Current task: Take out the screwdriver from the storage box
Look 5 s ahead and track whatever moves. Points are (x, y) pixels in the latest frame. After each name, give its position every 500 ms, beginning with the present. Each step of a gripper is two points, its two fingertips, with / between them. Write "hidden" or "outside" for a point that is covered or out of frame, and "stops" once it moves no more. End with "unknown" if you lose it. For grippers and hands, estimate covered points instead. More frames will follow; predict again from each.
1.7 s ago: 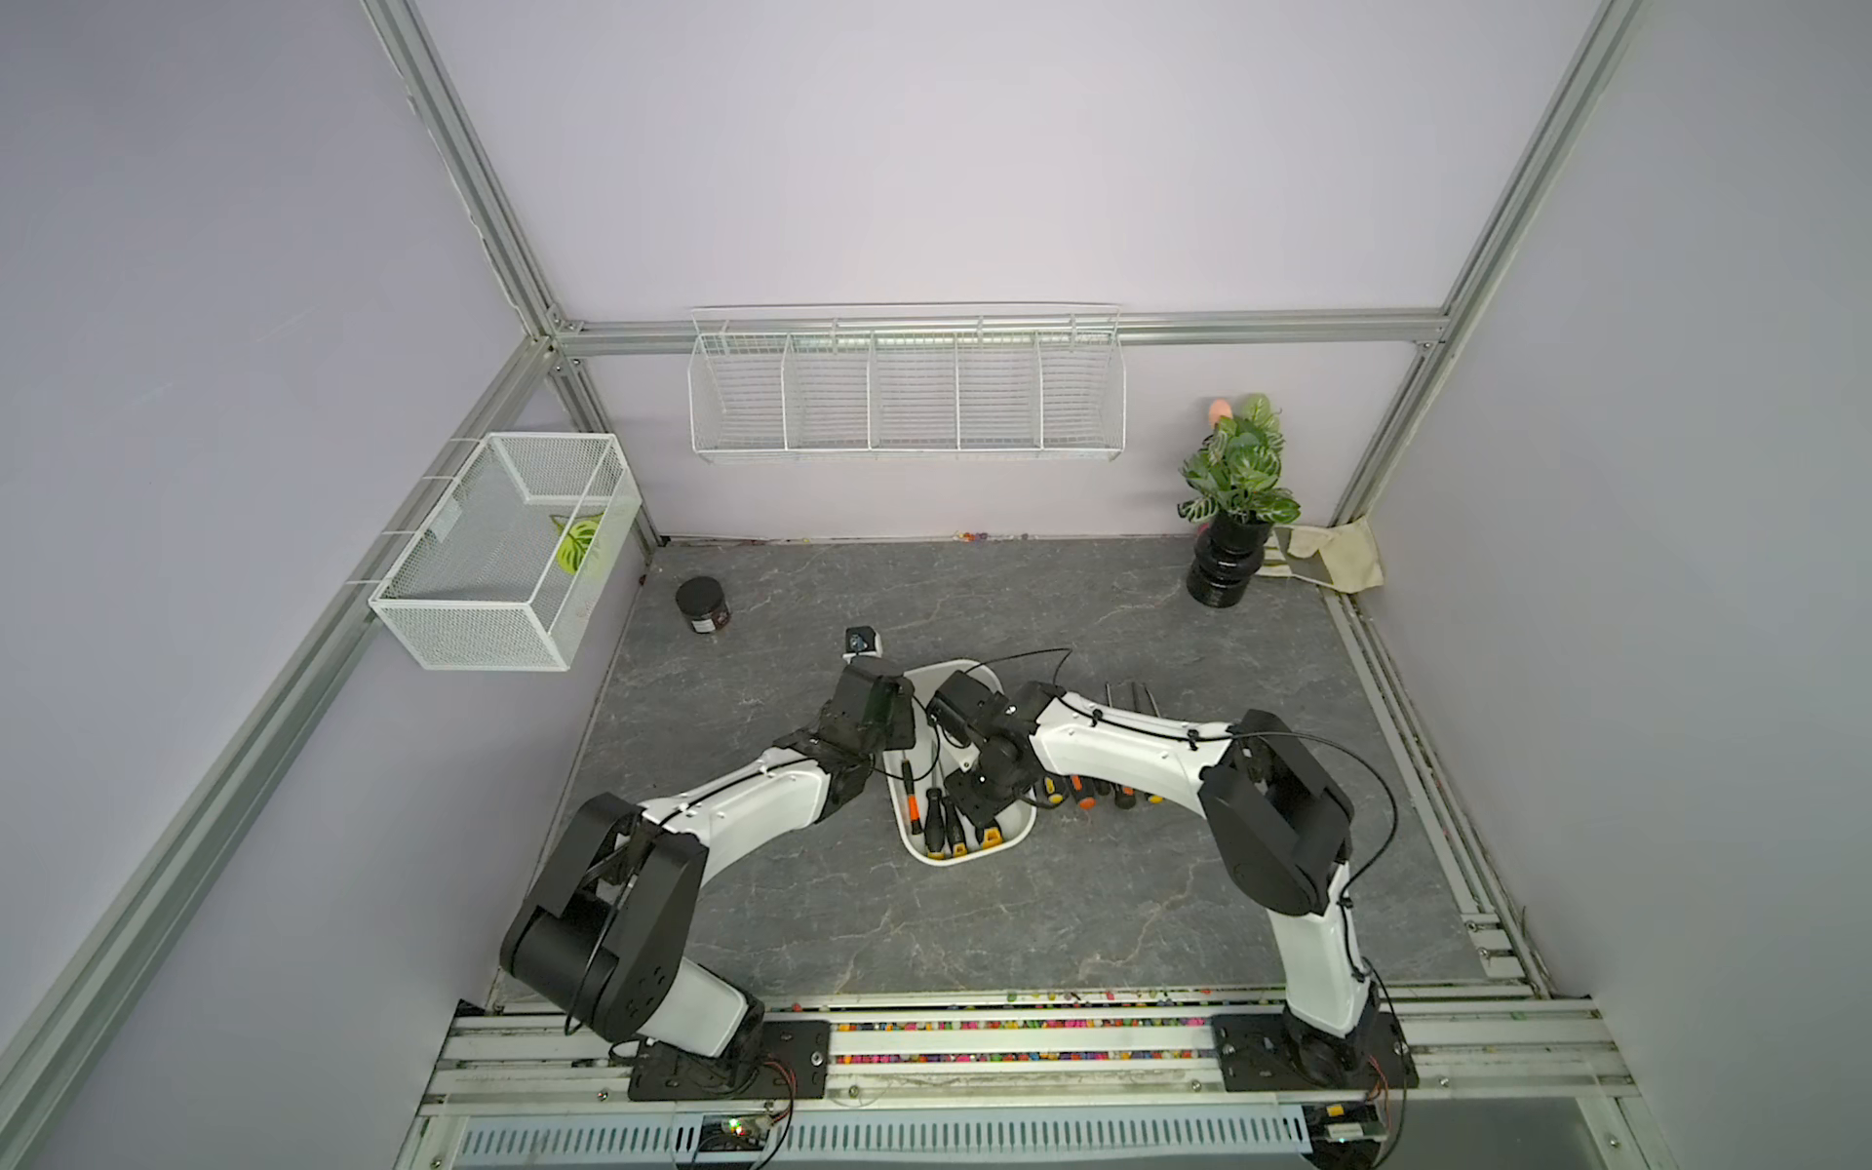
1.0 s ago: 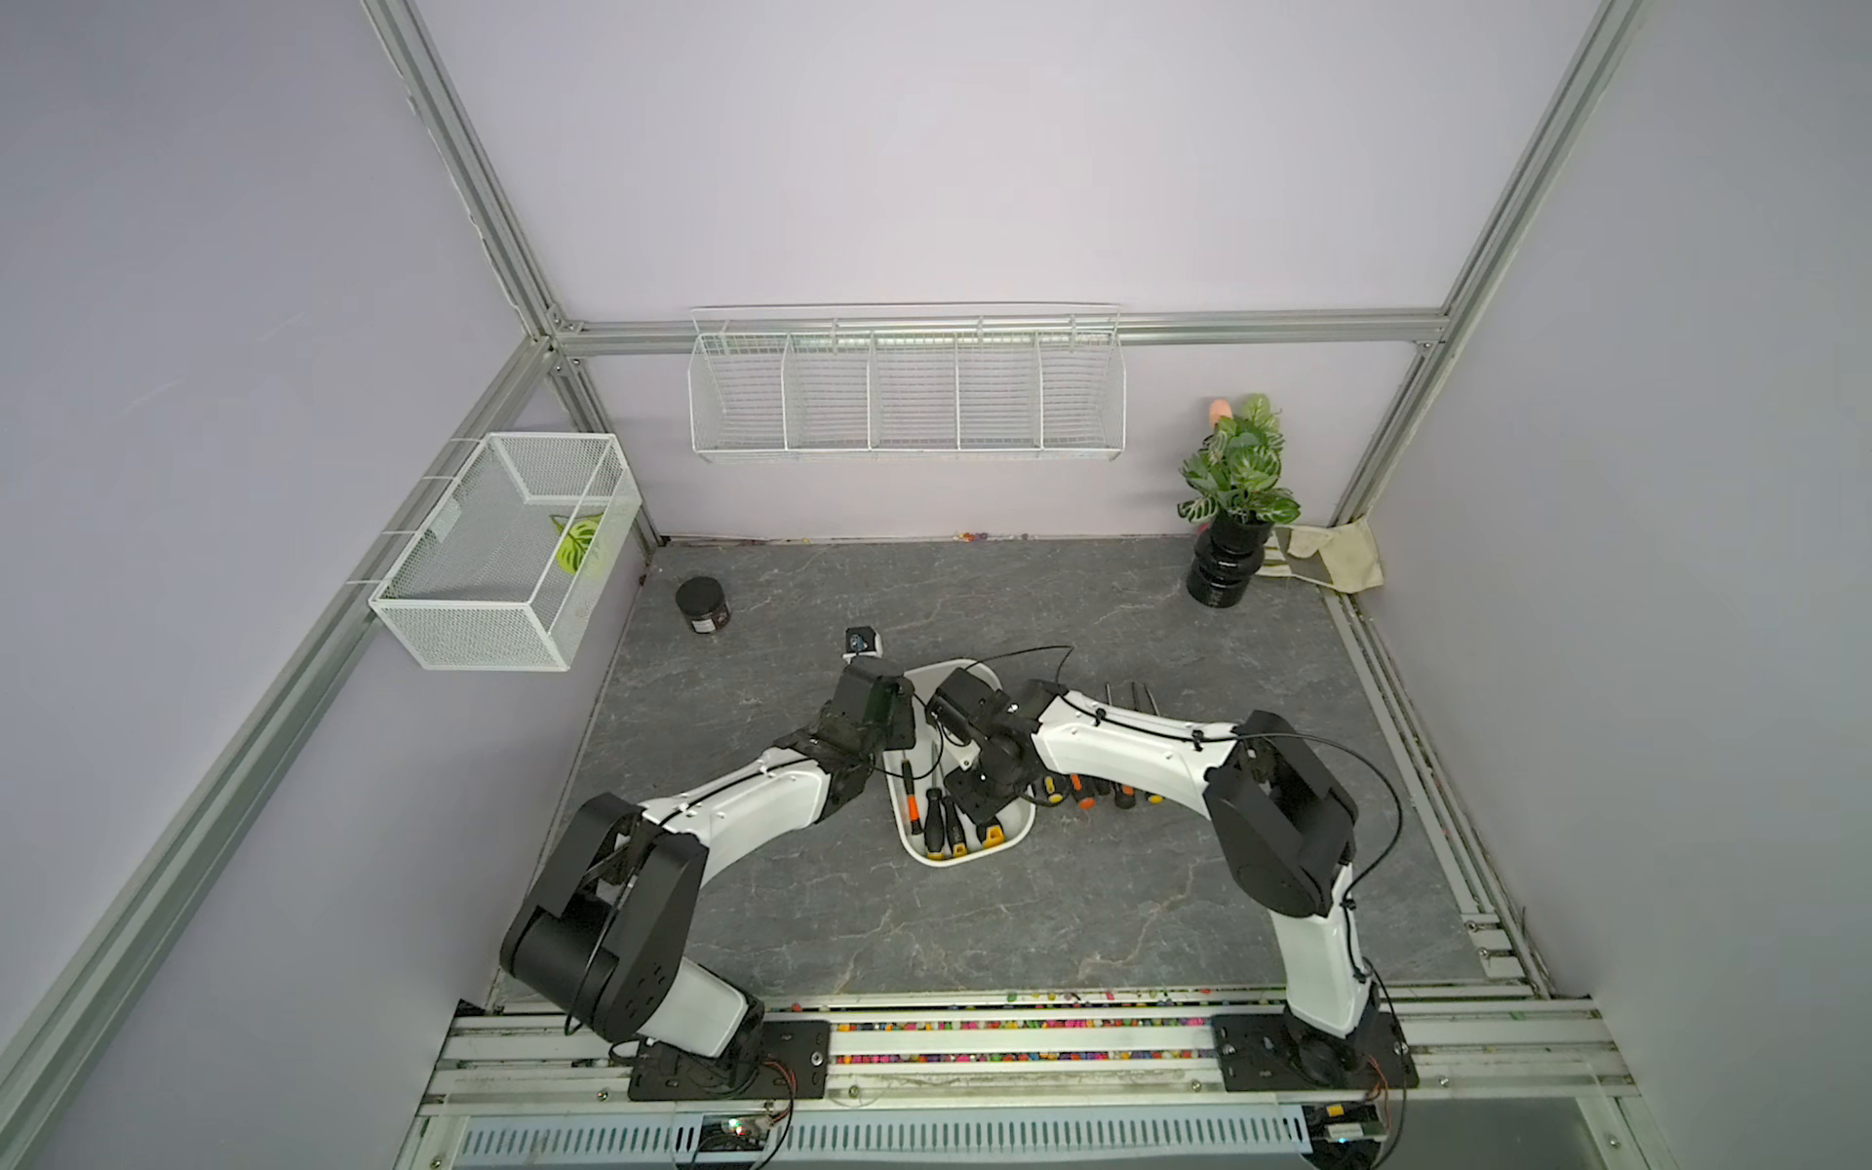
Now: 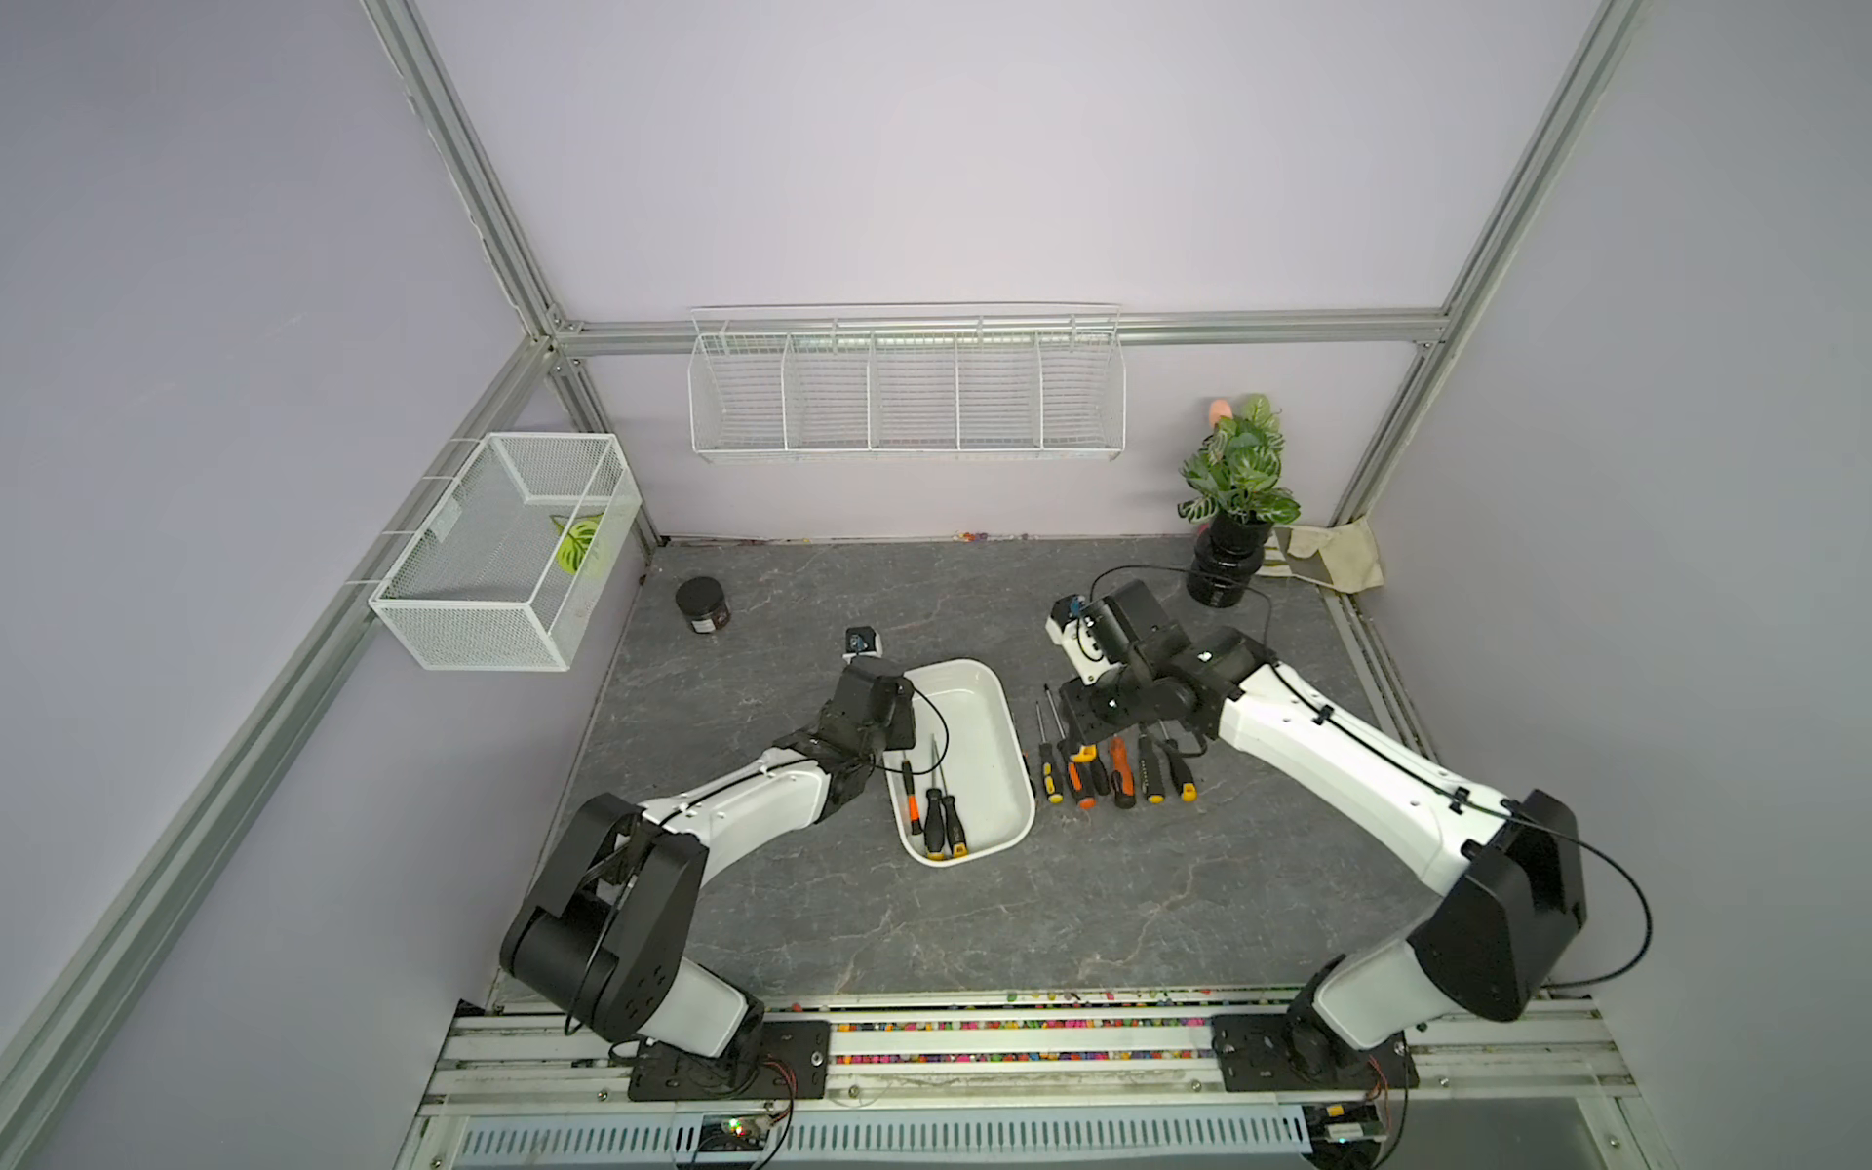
stubby black and yellow screwdriver: (1082, 734) (1139, 734) (1197, 734) (1202, 742) (1199, 746) (1198, 747) (1196, 748) (1196, 746) (1196, 746) hidden hidden
right gripper: (1071, 731)/(1088, 725) (1128, 731)/(1145, 725) (1185, 731)/(1202, 725) (1191, 739)/(1208, 733) (1188, 743)/(1205, 737) (1186, 744)/(1205, 738) (1183, 746)/(1206, 739) (1178, 745)/(1207, 736) (1164, 745)/(1194, 736) (1108, 771)/(1137, 760) (1022, 823)/(1049, 811)

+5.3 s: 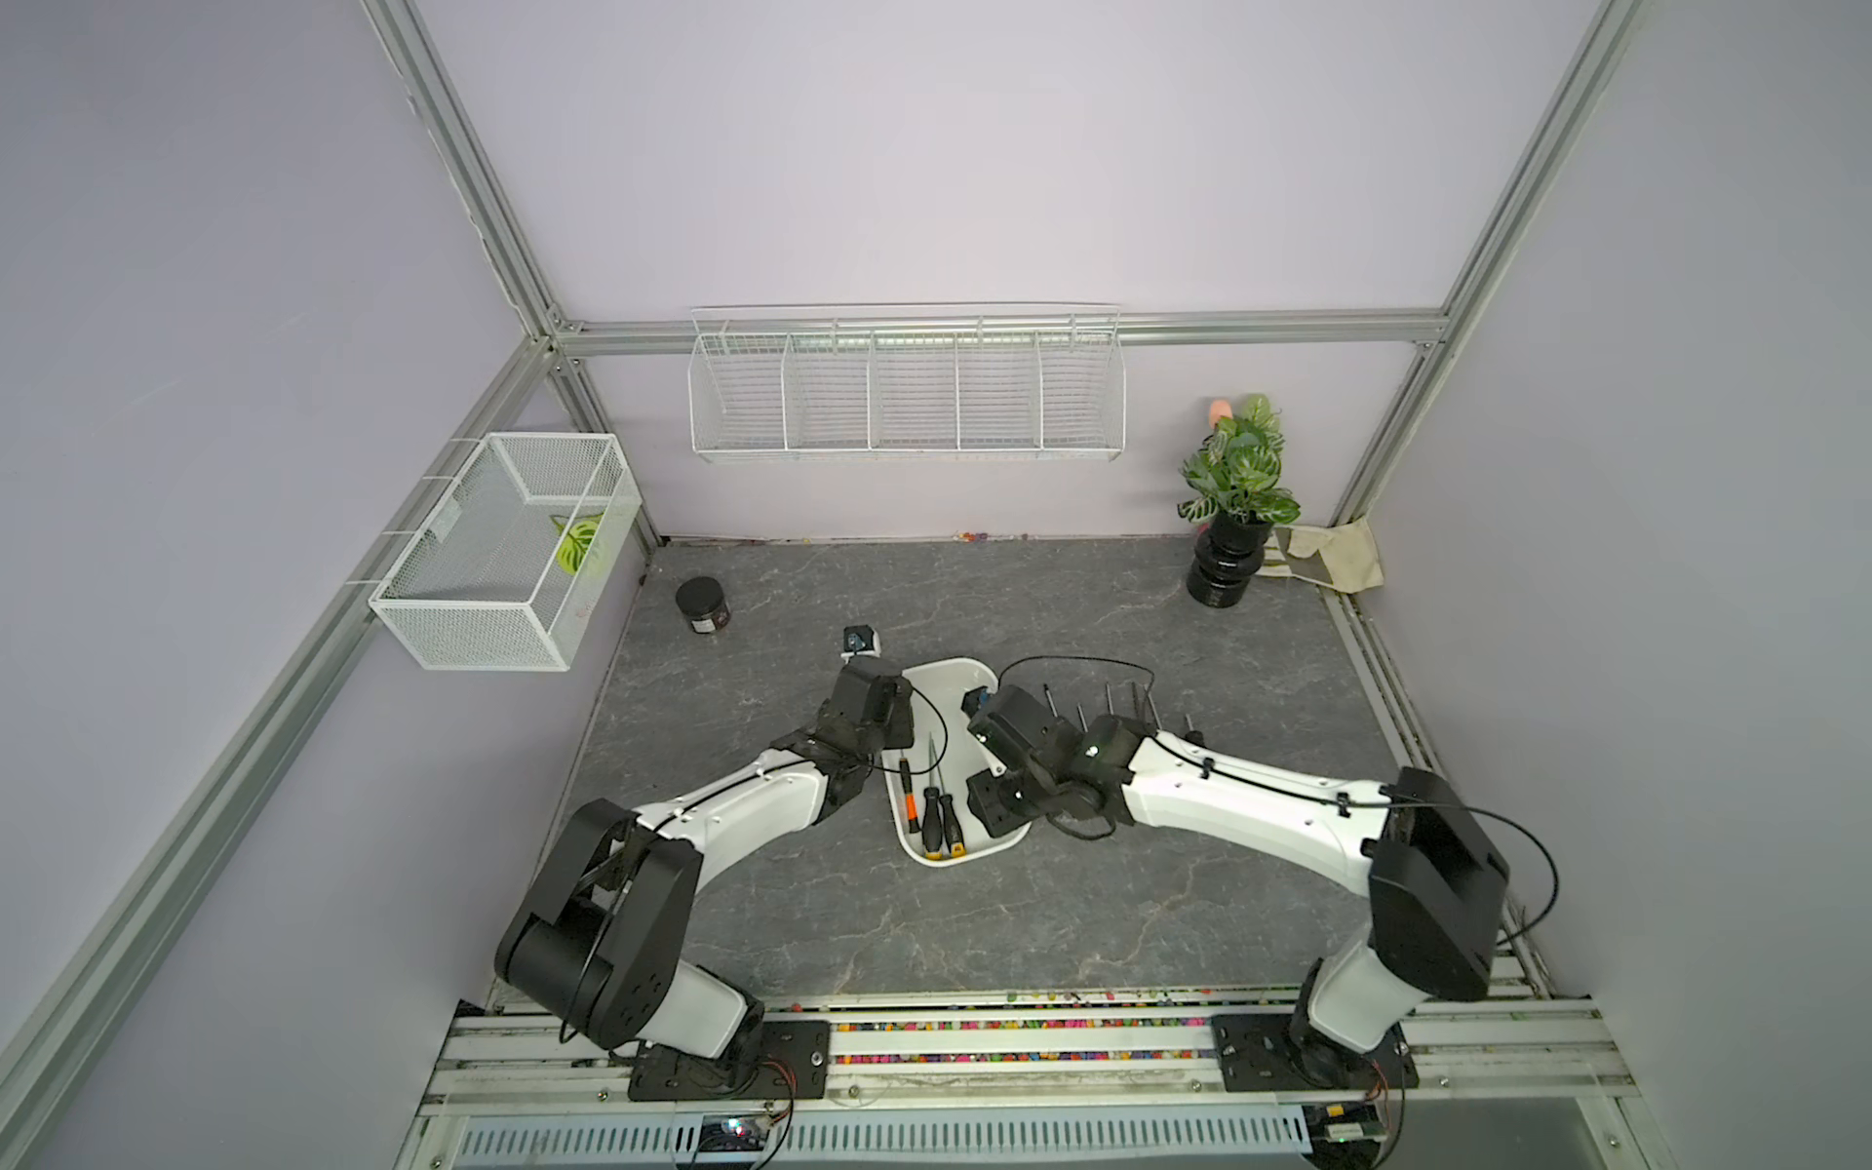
slim black and yellow screwdriver: (948, 810) (946, 810) (948, 810) (954, 805) (956, 801) (960, 798) (1013, 760) (1136, 729) (1219, 742) stops
right gripper: (980, 831)/(1006, 819) (954, 831)/(978, 821) (937, 826)/(961, 816) (946, 816)/(966, 807) (951, 813)/(968, 804) (954, 810)/(972, 801) (1007, 774)/(1025, 767) (1131, 742)/(1148, 738) (1210, 750)/(1228, 747) stops

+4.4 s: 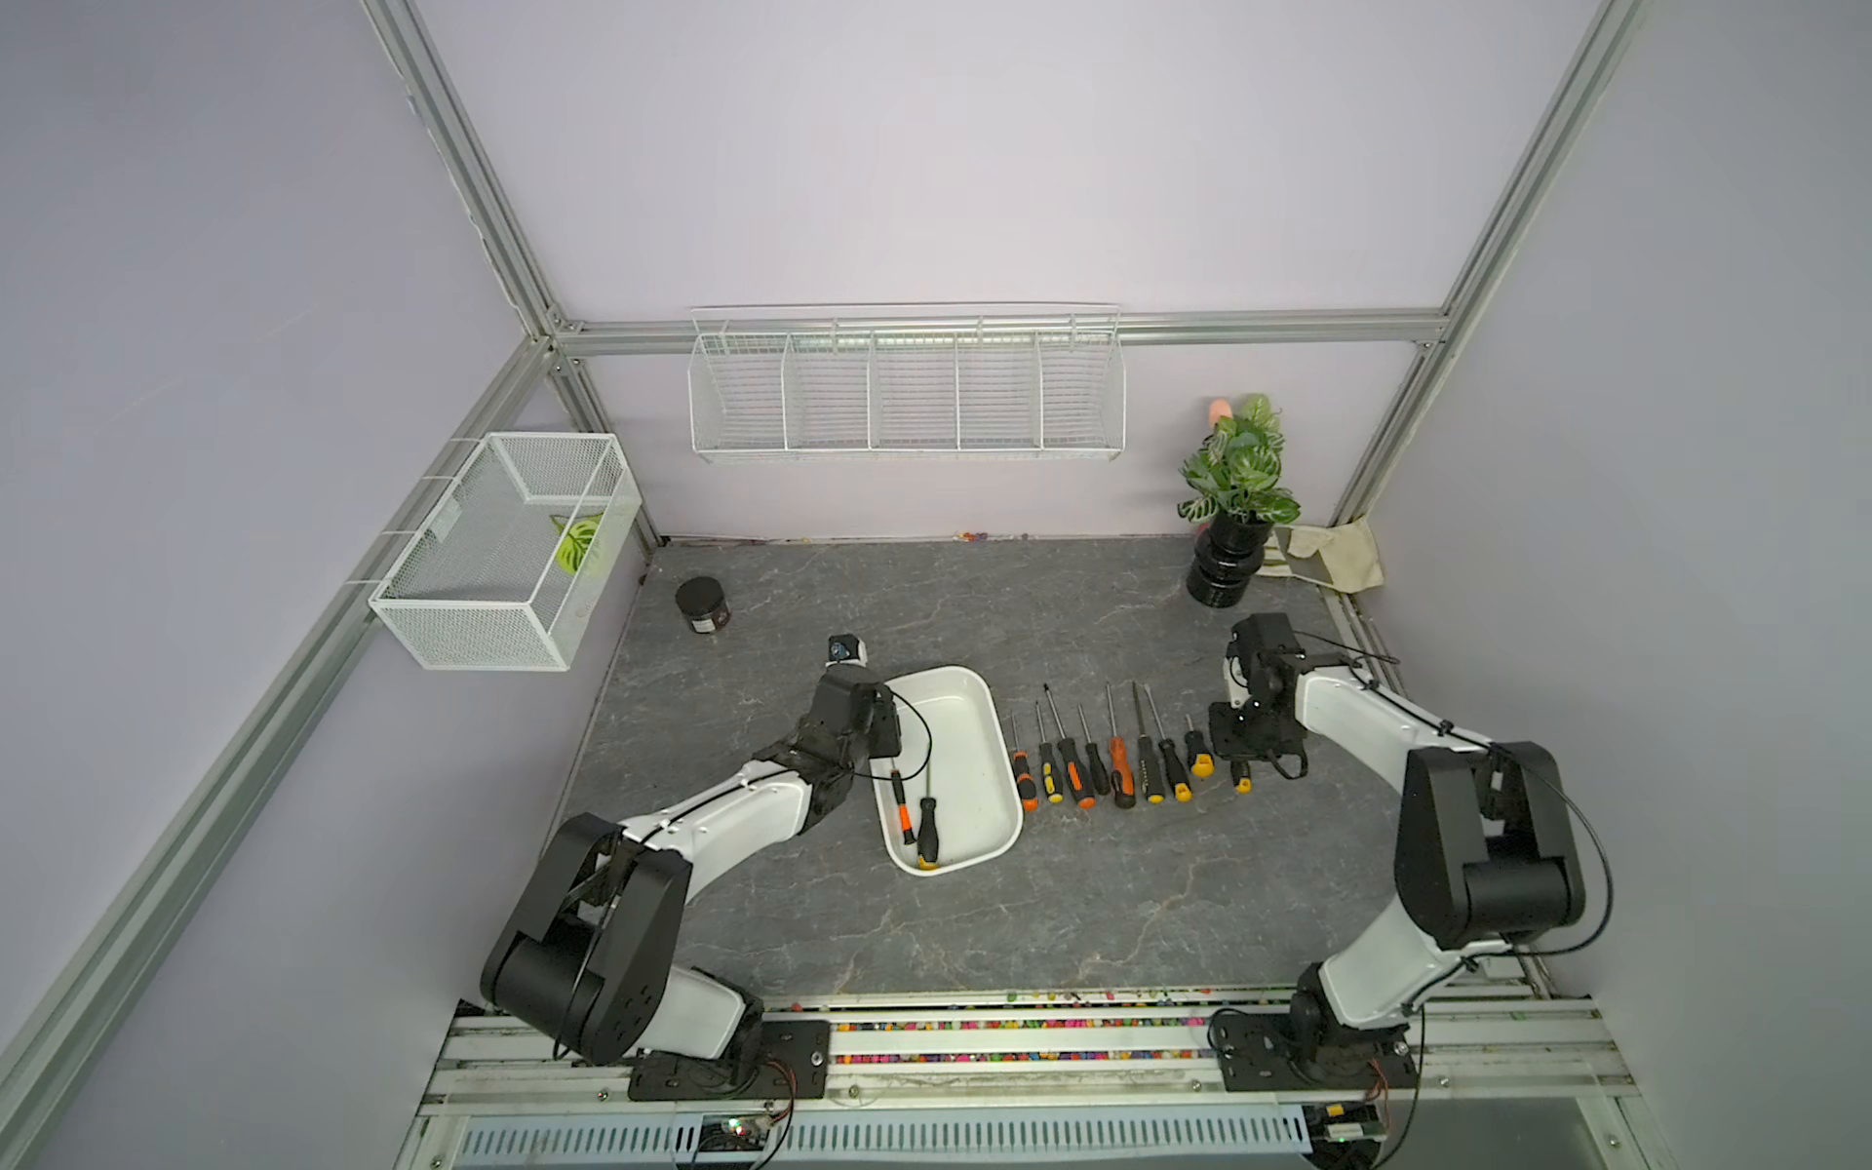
right gripper: (1226, 758)/(1243, 755) (1220, 752)/(1240, 749) (1214, 746)/(1237, 743) (1208, 740)/(1234, 737) (1095, 788)/(1121, 781) (982, 836)/(1008, 825) (942, 841)/(968, 830) (920, 835)/(946, 826) (910, 819)/(936, 810) stops

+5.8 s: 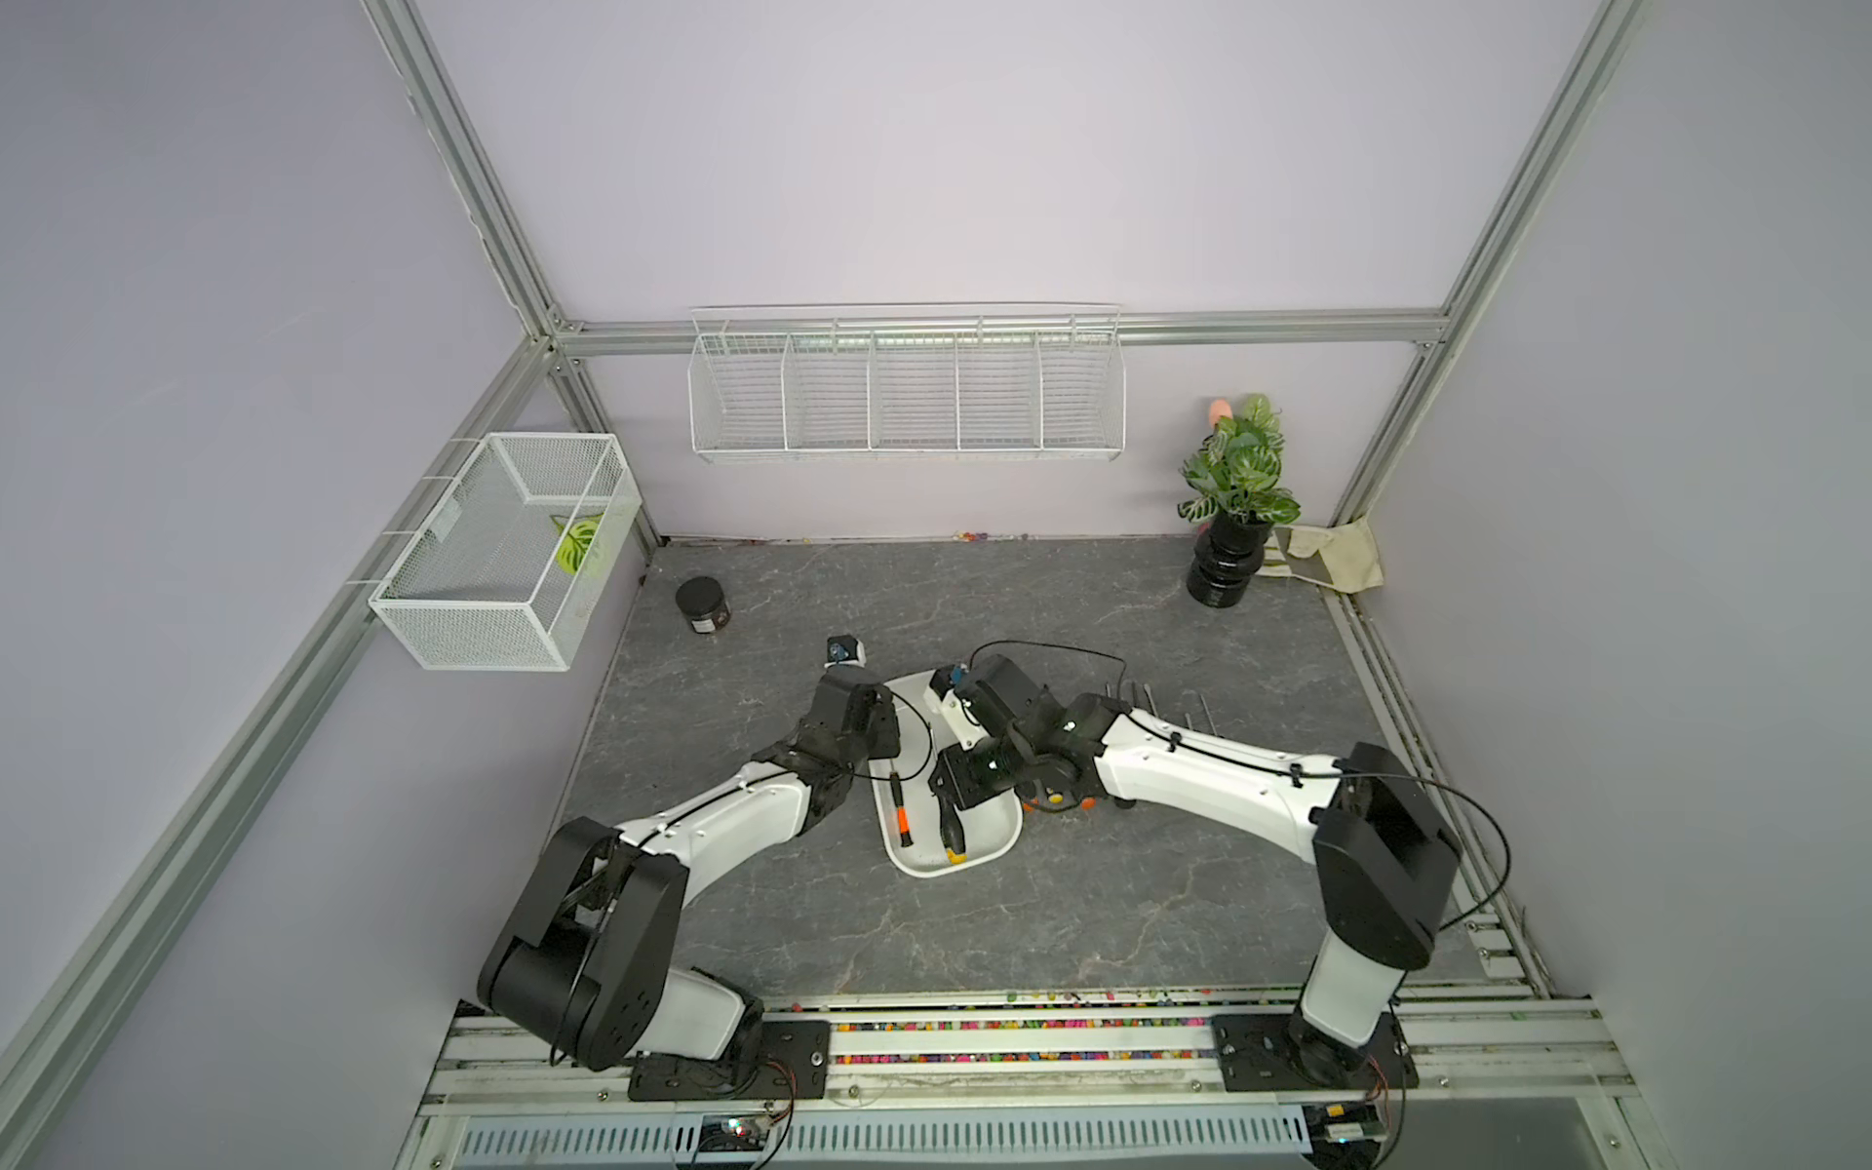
black screwdriver with yellow cap: (945, 807) (964, 802) (936, 819) (936, 819) (939, 816) (951, 811) (964, 808) (1040, 776) (1131, 738) (1202, 726) (1261, 731)
right gripper: (936, 804)/(954, 799) (1011, 756)/(1029, 750) (1024, 760)/(1050, 752) (939, 831)/(965, 816) (936, 828)/(959, 810) (946, 818)/(962, 805) (956, 812)/(971, 800) (1032, 778)/(1047, 769) (1122, 738)/(1139, 732) (1192, 727)/(1210, 722) (1249, 734)/(1267, 731)

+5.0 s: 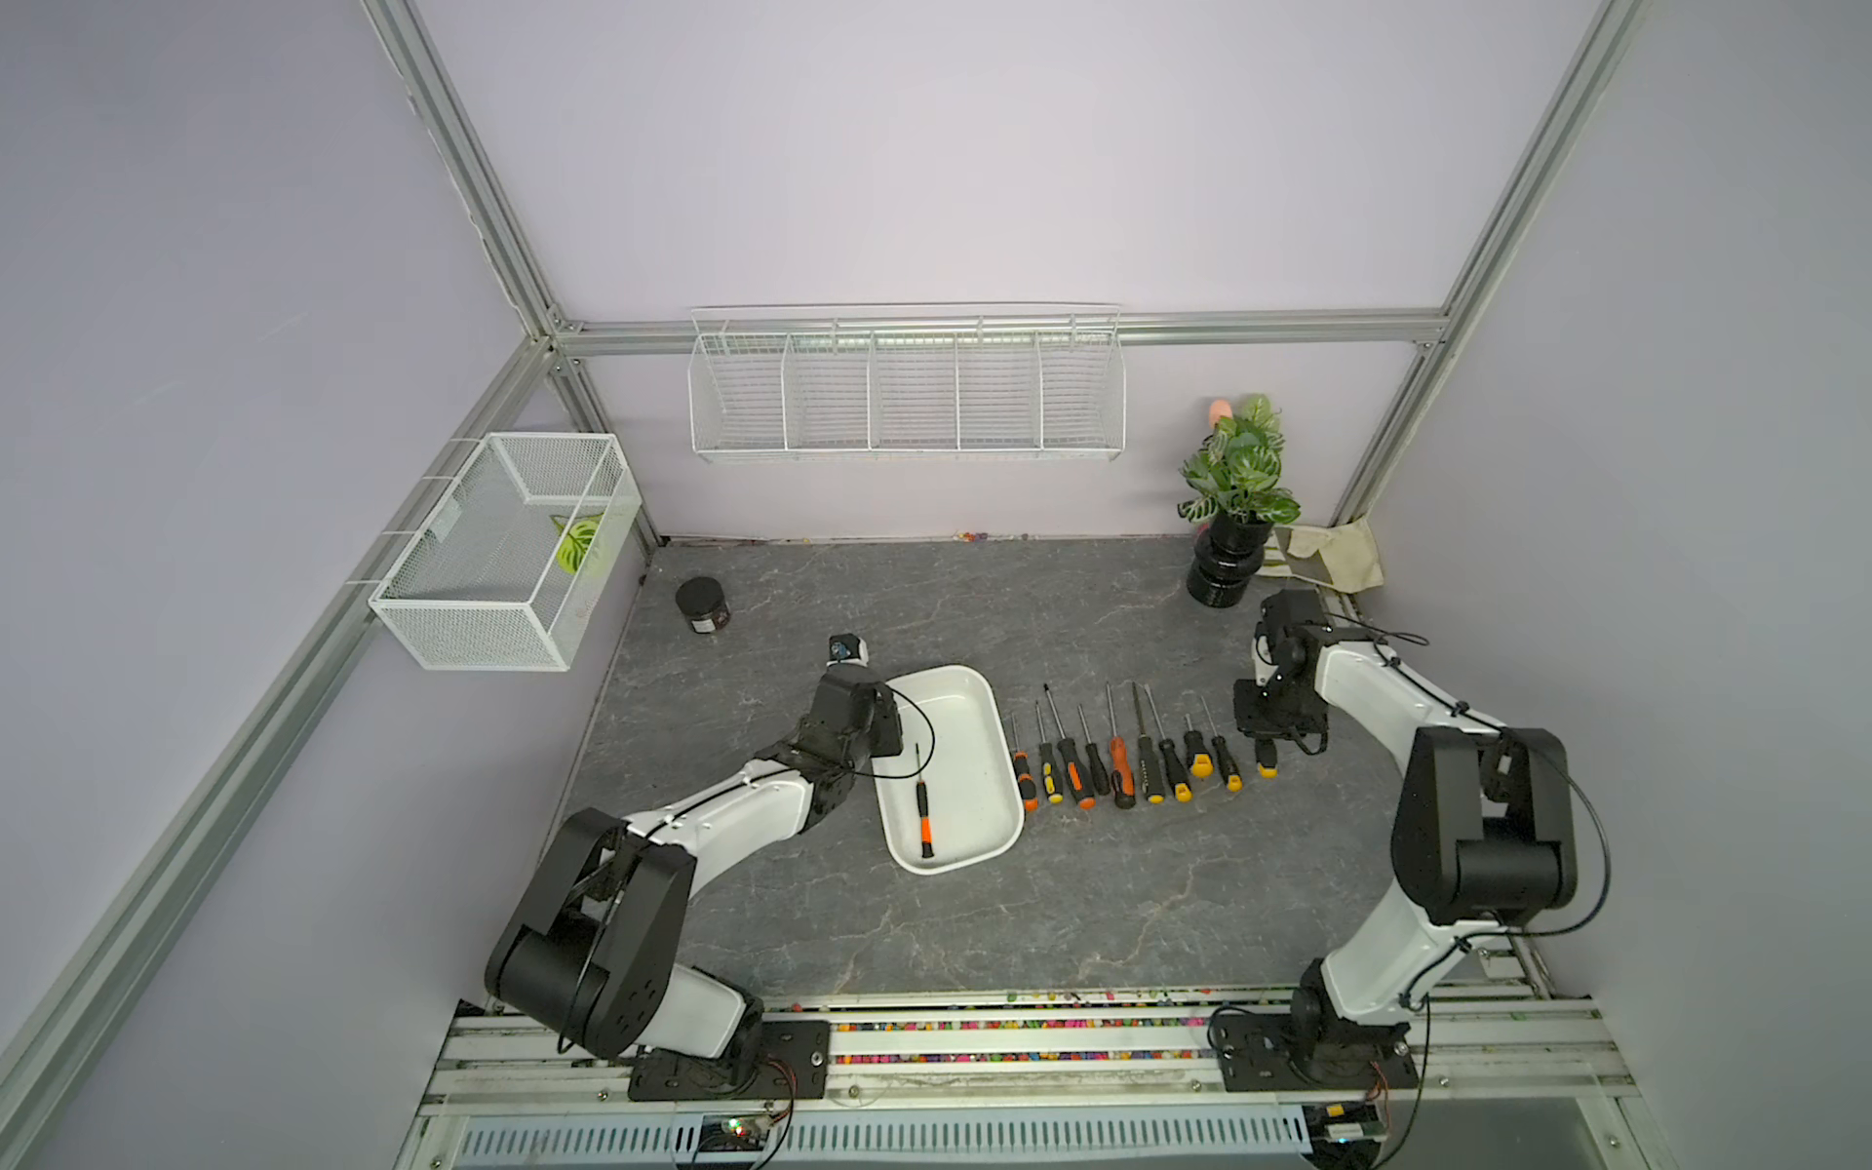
right gripper: (1249, 734)/(1267, 731) (1243, 743)/(1260, 741) (1240, 746)/(1258, 743) (1233, 746)/(1258, 741) (1229, 744)/(1255, 738) (1163, 772)/(1189, 765) (1079, 810)/(1105, 800) (1002, 839)/(1029, 827) (956, 838)/(983, 827) (923, 826)/(949, 815) (910, 813)/(936, 804)

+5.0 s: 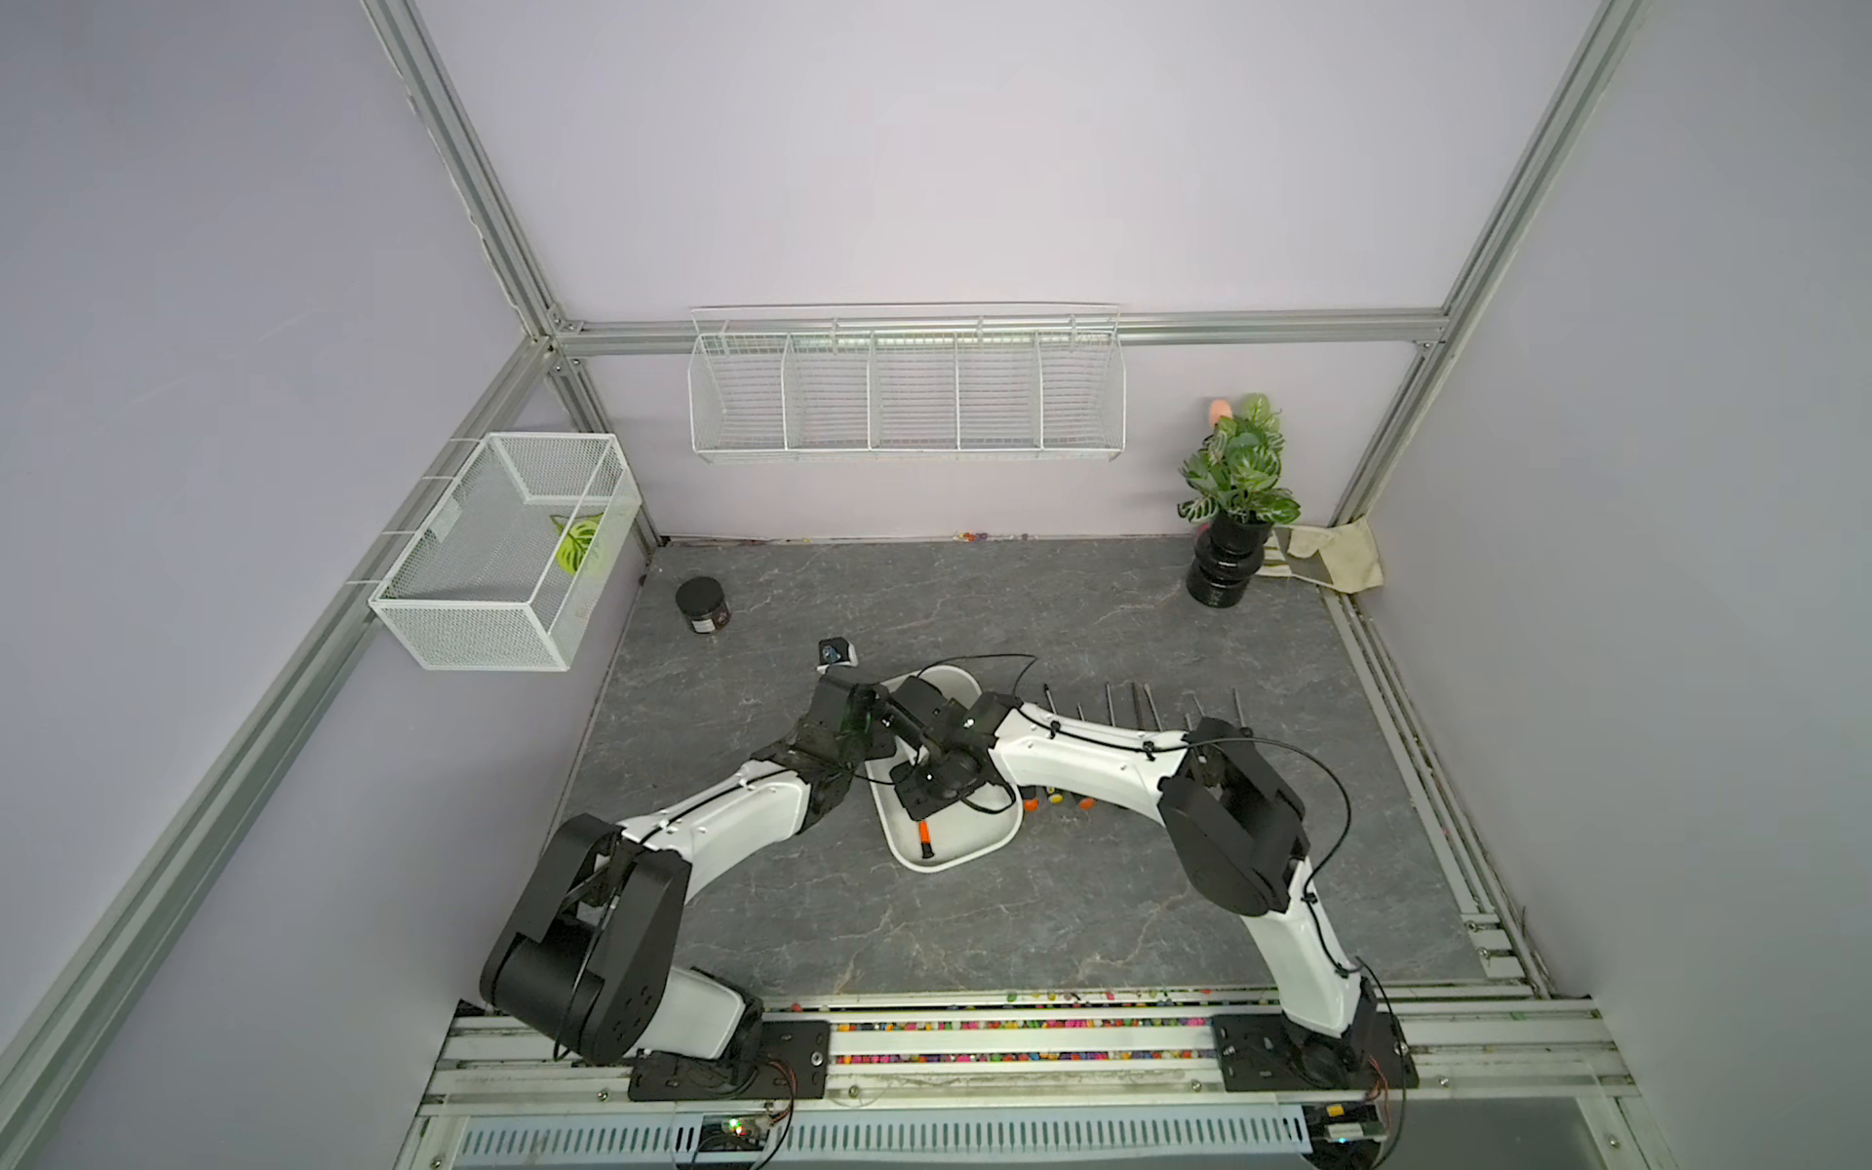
thin orange and black screwdriver: (921, 816) (930, 816) (944, 817) (960, 789) (1010, 761) (1132, 750) (1254, 739) stops
right gripper: (910, 813)/(936, 804) (916, 807)/(933, 799) (931, 811)/(945, 803) (951, 783)/(966, 777) (1001, 755)/(1019, 750) (1123, 743)/(1139, 740) (1245, 731)/(1260, 730) (1272, 733)/(1286, 733) (1266, 734)/(1281, 734) stops

